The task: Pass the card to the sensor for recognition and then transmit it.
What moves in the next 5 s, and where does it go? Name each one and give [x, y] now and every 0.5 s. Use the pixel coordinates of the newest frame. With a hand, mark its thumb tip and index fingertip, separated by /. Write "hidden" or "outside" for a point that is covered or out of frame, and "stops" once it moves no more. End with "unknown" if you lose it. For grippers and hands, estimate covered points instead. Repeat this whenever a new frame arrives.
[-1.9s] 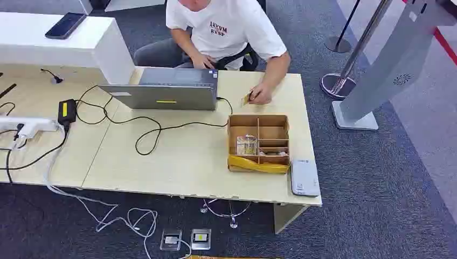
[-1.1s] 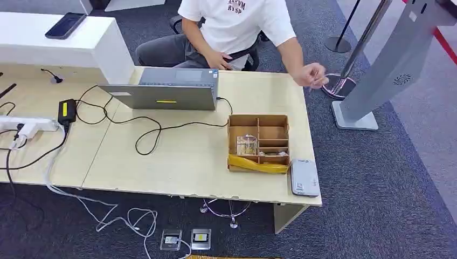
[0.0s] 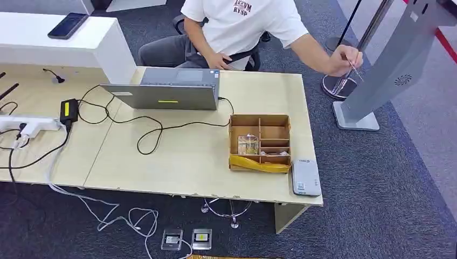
yellow printed card: [355, 69] [346, 59] [336, 57] [324, 70] [313, 83] [309, 95] [312, 104] [323, 125] [335, 148] [330, 166] [321, 173]
human hand on the right: [350, 64]/[355, 61] [337, 53]/[344, 50] [324, 52]/[332, 49] [312, 66]/[319, 65] [300, 81]/[306, 80] [287, 89]/[293, 89] [285, 100]/[292, 102] [286, 109]/[292, 112] [283, 110]/[290, 113] stops
five-fingered robot hand: outside outside outside outside outside [310, 101]/[316, 88] [308, 105]/[313, 95] [317, 127]/[323, 118] [329, 151]/[335, 143] [324, 168]/[330, 159] [316, 175]/[320, 167]

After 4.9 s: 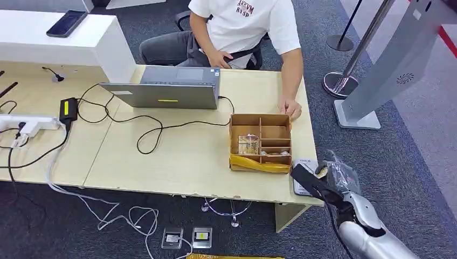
yellow printed card: [321, 172] [320, 173] [320, 167] [310, 132] [300, 97] [288, 73] [266, 93] [248, 109] [244, 109] [285, 114] hidden
human hand on the right: [282, 110]/[288, 114] [282, 110]/[288, 114] [282, 110]/[288, 114] [283, 97]/[289, 99] [284, 84]/[290, 85] [282, 76]/[288, 77] [268, 92]/[269, 97] [257, 106]/[255, 114] [253, 109]/[253, 116] [287, 114]/[293, 120] [306, 130]/[315, 138]
five-fingered robot hand: [316, 175]/[321, 167] [314, 175]/[318, 167] [314, 170]/[319, 161] [305, 135]/[310, 125] [296, 100]/[300, 89] [289, 75]/[293, 61] [286, 89]/[295, 67] [282, 110]/[294, 79] [272, 157]/[277, 114] [269, 176]/[273, 129] [271, 173]/[277, 129]

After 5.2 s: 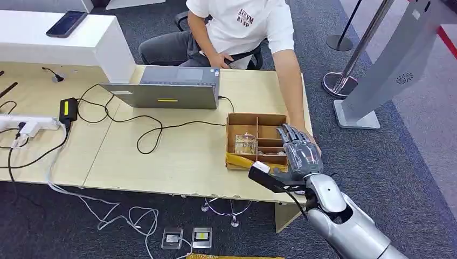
yellow printed card: hidden [310, 132] [296, 116] [283, 99] [275, 93] [273, 93] [271, 93] [271, 94] [271, 94] hidden hidden
human hand on the right: [303, 140]/[312, 149] [307, 133]/[314, 140] [294, 113]/[294, 123] [280, 94]/[274, 106] [274, 86]/[266, 100] [273, 87]/[266, 100] [272, 87]/[265, 100] [271, 87]/[264, 100] [271, 87]/[264, 101] [298, 128]/[306, 136] [299, 135]/[309, 144]
five-fingered robot hand: [271, 171]/[278, 129] [268, 167]/[276, 127] [269, 166]/[276, 129] [270, 164]/[276, 130] [272, 161]/[276, 134] [274, 157]/[278, 141] [273, 156]/[276, 141] [270, 155]/[273, 140] [283, 135]/[289, 113] [283, 141]/[286, 103] [274, 153]/[277, 122]

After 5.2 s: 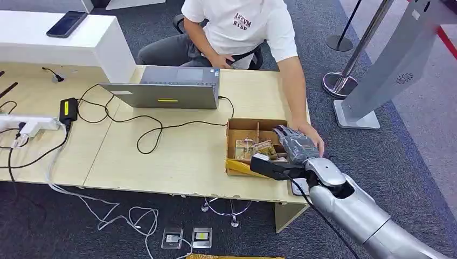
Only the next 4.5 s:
yellow printed card: [264, 150] [264, 150] [263, 150] [263, 150] [267, 144] [282, 111] [298, 77] [289, 79] [274, 89] [266, 94]
human hand on the right: [299, 137]/[311, 147] [295, 129]/[304, 137] [290, 121]/[297, 128] [288, 116]/[293, 122] [288, 112]/[294, 118] [292, 93]/[297, 99] [295, 75]/[301, 81] [287, 77]/[293, 83] [276, 84]/[282, 89] [270, 89]/[276, 93]
five-fingered robot hand: [270, 158]/[274, 129] [267, 157]/[271, 133] [265, 155]/[267, 137] [264, 155]/[265, 140] [268, 149]/[269, 135] [282, 117]/[285, 101] [297, 84]/[300, 66] [310, 77]/[321, 46] [323, 76]/[344, 29] [331, 76]/[358, 19]

